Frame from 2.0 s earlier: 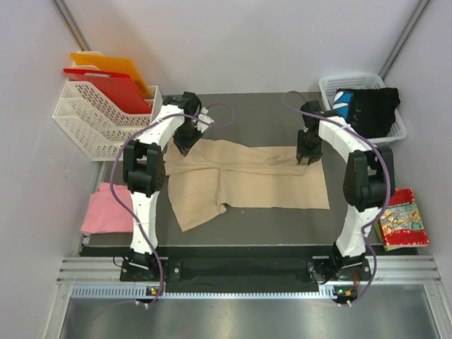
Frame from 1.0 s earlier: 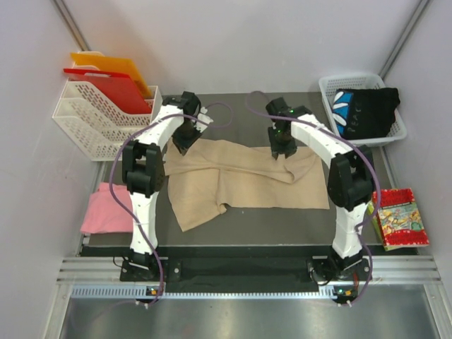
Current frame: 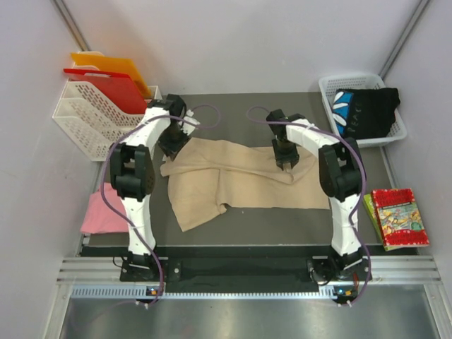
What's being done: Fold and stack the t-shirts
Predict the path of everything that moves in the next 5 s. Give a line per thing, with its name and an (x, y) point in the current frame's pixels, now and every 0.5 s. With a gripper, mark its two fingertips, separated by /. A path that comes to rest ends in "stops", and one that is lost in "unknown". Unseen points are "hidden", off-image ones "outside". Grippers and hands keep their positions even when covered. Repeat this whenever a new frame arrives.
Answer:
beige t-shirt: (239, 179) (239, 179) (239, 179) (239, 179) (239, 179) (239, 179) (240, 169) (240, 165) (240, 164) (241, 161) (238, 156)
robot's left gripper: (169, 157)/(173, 160) (165, 172)/(170, 175) (163, 163)/(175, 171) (169, 169)/(173, 172) (170, 157)/(170, 157) (168, 155)/(168, 155) (163, 121)/(163, 121) (159, 117)/(159, 117) (153, 114)/(153, 114) (164, 110)/(164, 110) (162, 88)/(162, 88)
robot's right gripper: (285, 168)/(292, 167) (289, 166)/(294, 165) (289, 166)/(293, 165) (290, 166)/(293, 165) (292, 164)/(293, 164) (304, 146)/(304, 146) (337, 123)/(337, 123) (332, 115)/(332, 115) (337, 125)/(337, 125) (329, 103)/(329, 103) (329, 110)/(329, 110)

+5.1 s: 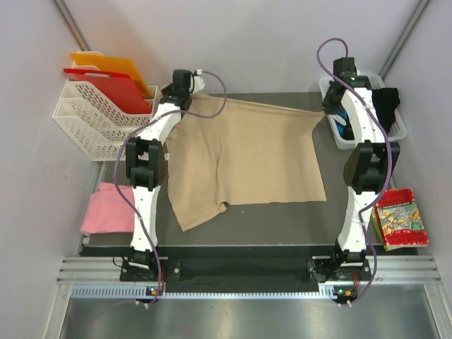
beige t-shirt: (238, 155) (237, 166) (237, 172) (237, 175) (237, 175) (237, 175) (237, 175) (235, 176) (231, 177) stops
robot's left gripper: (163, 92)/(163, 92) (159, 114)/(159, 114) (160, 152)/(160, 152) (159, 140)/(170, 152) (175, 148)/(185, 157) (171, 186)/(179, 195) (180, 188)/(188, 197) (170, 201)/(176, 210) (151, 206)/(158, 213) (164, 188)/(170, 195) (165, 188)/(171, 195)
robot's right gripper: (328, 113)/(329, 113) (331, 132)/(331, 132) (328, 153)/(331, 154) (317, 128)/(326, 131) (290, 161)/(298, 163) (293, 162)/(301, 164) (293, 156)/(300, 157) (297, 154)/(305, 156) (302, 148)/(309, 150) (300, 152)/(310, 155) (294, 179)/(304, 180)

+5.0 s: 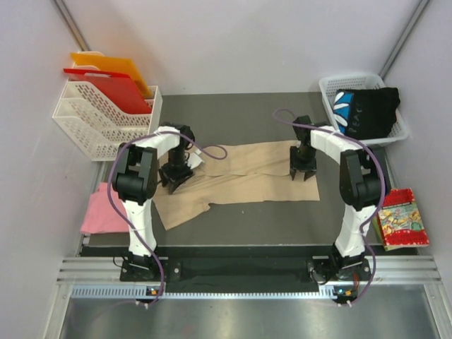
beige t-shirt: (230, 177) (230, 177) (230, 177) (230, 177) (230, 177) (230, 174) (231, 175) (232, 176) (237, 169) (237, 156) (237, 152)
robot's left gripper: (165, 187)/(171, 194) (166, 174)/(173, 181) (158, 174)/(165, 181) (160, 177)/(165, 181) (164, 167)/(164, 167) (160, 150)/(160, 150) (152, 124)/(152, 124) (137, 132)/(137, 132) (149, 135)/(149, 135) (163, 103)/(163, 103) (158, 93)/(158, 93)
robot's right gripper: (294, 178)/(304, 179) (293, 166)/(300, 167) (298, 170)/(298, 170) (299, 170)/(299, 170) (302, 158)/(302, 159) (312, 144)/(312, 144) (319, 133)/(319, 133) (340, 153)/(340, 153) (336, 131)/(336, 131) (321, 111)/(321, 111) (316, 110)/(316, 110)

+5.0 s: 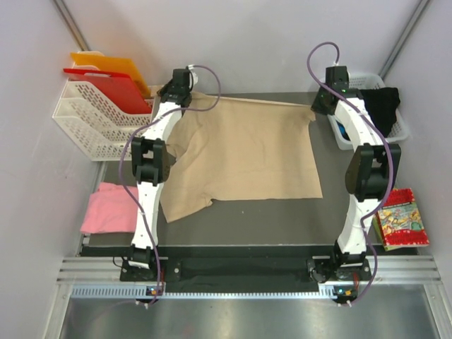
beige t-shirt: (237, 152) (235, 159) (232, 166) stops
robot's left gripper: (158, 93)/(158, 93) (159, 118)/(159, 118) (157, 138)/(157, 138) (165, 158)/(171, 162) (165, 147)/(182, 160) (164, 182)/(179, 196) (164, 184)/(179, 198) (163, 181)/(178, 195) (166, 172)/(181, 186) (164, 182)/(180, 196) (164, 182)/(179, 196)
robot's right gripper: (316, 110)/(316, 110) (317, 121)/(317, 121) (312, 153)/(321, 155) (299, 122)/(307, 125) (294, 155)/(301, 157) (296, 159)/(302, 160) (293, 161)/(296, 162) (294, 163)/(296, 163) (292, 159)/(297, 159) (295, 159)/(296, 159) (306, 153)/(308, 153)

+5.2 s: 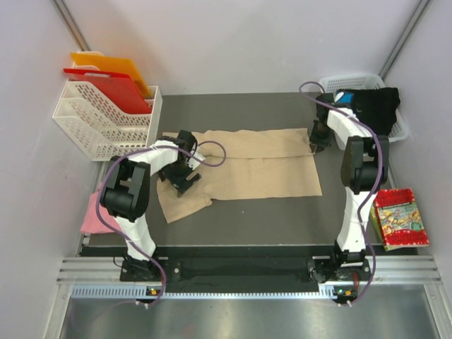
robot's left gripper: (164, 182)/(179, 196) (164, 182)/(179, 196) (159, 184)/(175, 197) (154, 177)/(171, 191) (148, 185)/(164, 199) (158, 160)/(175, 174) (157, 190)/(175, 203) (159, 196)/(177, 210) (160, 204)/(176, 217) (169, 213)/(173, 216) (170, 207)/(170, 207)
robot's right gripper: (313, 152)/(315, 153) (304, 154)/(320, 157) (301, 130)/(316, 133) (287, 143)/(301, 145) (291, 142)/(308, 146) (301, 150)/(322, 153) (308, 198)/(328, 200) (306, 189)/(324, 192) (305, 186)/(319, 189) (308, 187)/(318, 189) (314, 189)/(315, 189)

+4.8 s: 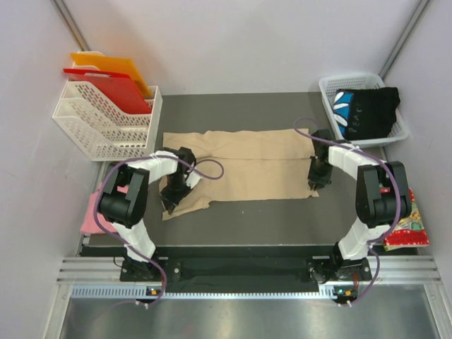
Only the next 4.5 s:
beige t-shirt: (234, 168) (237, 169) (237, 173) (237, 176) (239, 169) (238, 161) stops
robot's left gripper: (170, 212)/(170, 212) (169, 201)/(169, 201) (166, 203)/(166, 203) (157, 200)/(157, 200) (170, 159)/(170, 159) (173, 143)/(173, 143) (165, 133)/(180, 150) (168, 157)/(183, 174) (164, 172)/(178, 188) (152, 154)/(169, 169)
robot's right gripper: (313, 188)/(315, 189) (315, 191)/(316, 192) (314, 197)/(315, 197) (317, 201)/(318, 201) (316, 171)/(317, 171) (318, 160)/(319, 160) (311, 149)/(328, 152) (296, 147)/(314, 147) (298, 166)/(315, 166) (301, 167)/(318, 169)

